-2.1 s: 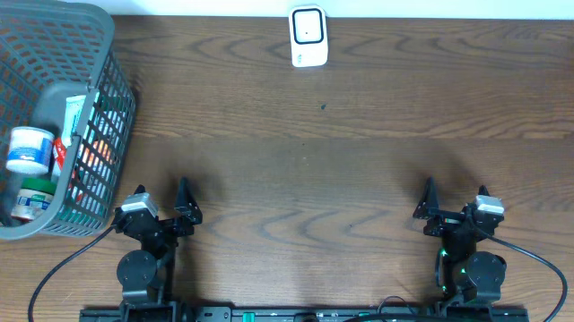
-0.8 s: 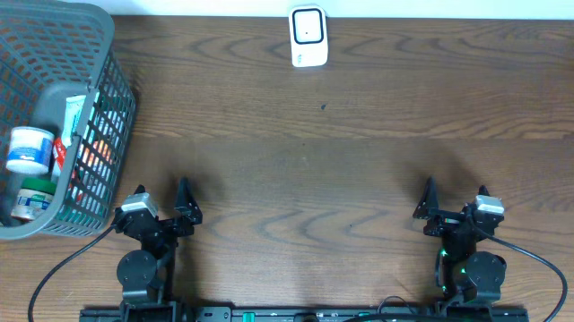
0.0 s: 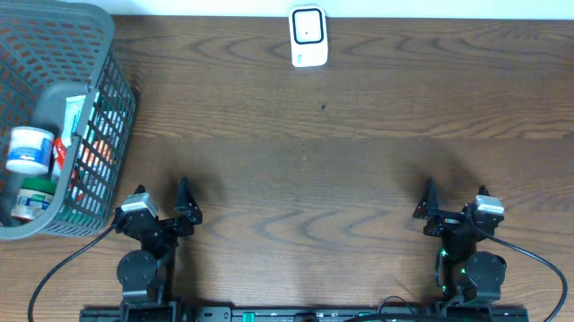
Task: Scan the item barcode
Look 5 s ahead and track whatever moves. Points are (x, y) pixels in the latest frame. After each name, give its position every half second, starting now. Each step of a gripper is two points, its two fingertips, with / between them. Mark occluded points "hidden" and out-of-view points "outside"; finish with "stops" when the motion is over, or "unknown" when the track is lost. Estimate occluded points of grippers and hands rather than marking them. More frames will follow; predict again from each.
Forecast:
robot's left gripper: (143, 187)/(182, 179) (145, 188)/(183, 179) (149, 189)/(188, 182) (136, 162)/(181, 152) (122, 77)/(173, 68) (54, 80)/(56, 78) outside outside outside outside outside

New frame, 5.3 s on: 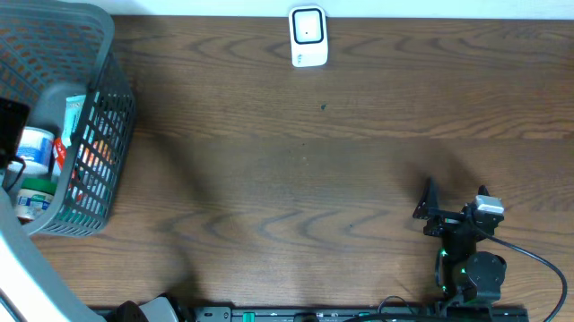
robot's left gripper: outside/(1, 118) (1, 169)/(20, 114) (28, 141)/(61, 98) (36, 127)/(58, 99) (30, 103)/(31, 101) (10, 99)/(11, 97) (10, 112)/(14, 106) (7, 118)/(14, 109) outside/(4, 116) outside/(1, 127) outside/(1, 122)

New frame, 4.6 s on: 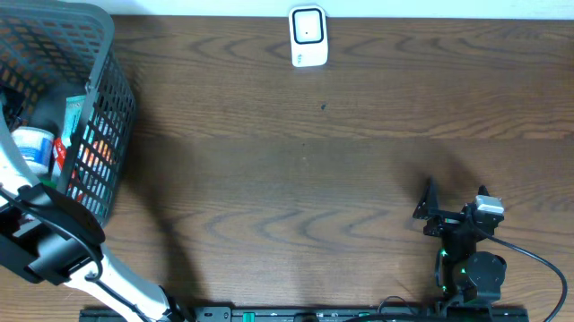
robot's left gripper: outside/(2, 126) outside/(0, 121) outside outside/(10, 117) (13, 159)/(31, 133) (11, 155)/(28, 129) (13, 156)/(32, 127) stops

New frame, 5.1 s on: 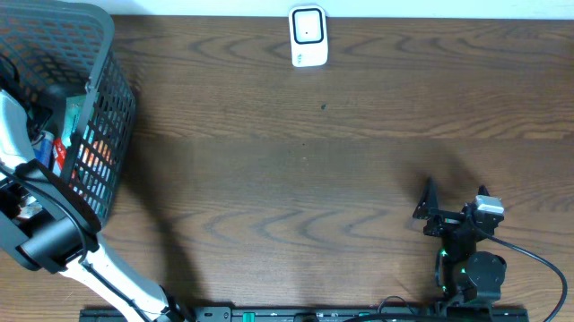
robot's left gripper: (13, 157)/(33, 127) (16, 159)/(35, 130) (15, 157)/(31, 126) (11, 154)/(28, 118) (6, 162)/(22, 126) (9, 173)/(26, 137) (14, 161)/(31, 124) (13, 158)/(29, 121) (17, 162)/(33, 125) (20, 164)/(37, 127) (21, 162)/(38, 126)

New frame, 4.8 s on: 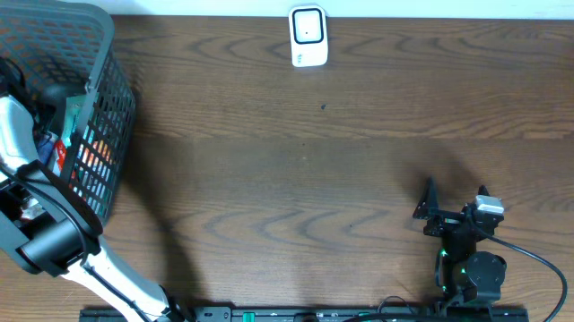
white jar with blue label: (32, 150) (32, 149) (27, 144) (13, 131) hidden hidden hidden (304, 164) (314, 177) (319, 183) (319, 183)
robot's left gripper: (19, 162)/(36, 125) (22, 164)/(40, 128) (16, 157)/(32, 124) (0, 150)/(17, 116) outside (96, 90)/(137, 59) (236, 130)/(278, 127) (295, 162)/(329, 169) (300, 171)/(339, 181) (298, 150)/(335, 156) (214, 102)/(225, 99)

